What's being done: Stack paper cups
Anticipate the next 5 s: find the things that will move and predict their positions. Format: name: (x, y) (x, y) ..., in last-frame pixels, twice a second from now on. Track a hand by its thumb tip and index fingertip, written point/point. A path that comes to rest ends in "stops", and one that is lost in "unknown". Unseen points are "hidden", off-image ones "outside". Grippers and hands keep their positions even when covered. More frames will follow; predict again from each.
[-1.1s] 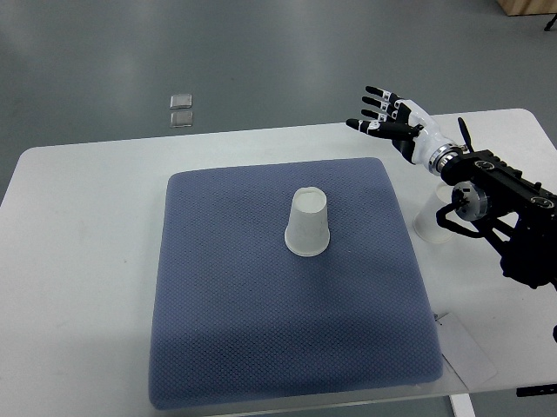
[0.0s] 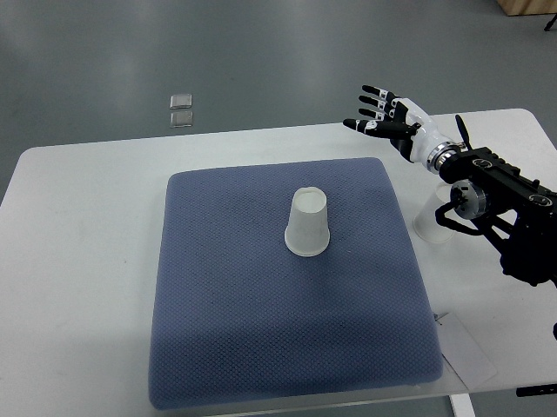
white paper cup: (439, 213) (439, 213) (439, 213) (439, 213) (439, 213) (437, 207) (428, 179) (419, 151) (369, 138) (318, 161) (311, 179)
five-fingered robot hand: (344, 123)/(363, 121) (358, 119)/(373, 108) (400, 150)/(391, 99) (441, 195)/(403, 147) (451, 218)/(411, 176) (445, 214)/(411, 179) (436, 184)/(406, 156) (426, 154)/(402, 132) (380, 140)/(352, 124) (330, 163)/(298, 149) (322, 181)/(291, 169)

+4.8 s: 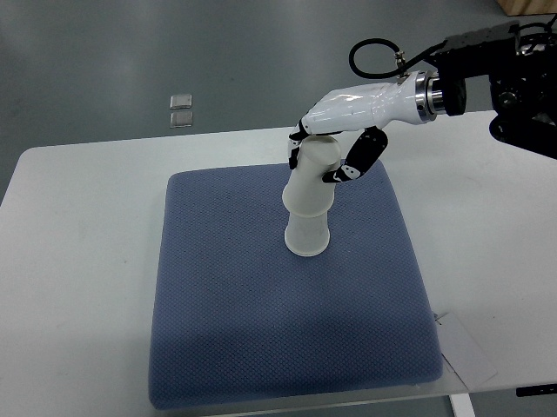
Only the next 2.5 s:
white paper cup: (312, 177) (310, 182) (310, 183) (307, 219) stops
five-fingered robot hand: (324, 179)/(292, 167) (320, 184)/(289, 173) (322, 184)/(291, 173) (336, 193)/(272, 151) (372, 110)/(349, 48) (377, 120)/(388, 103)

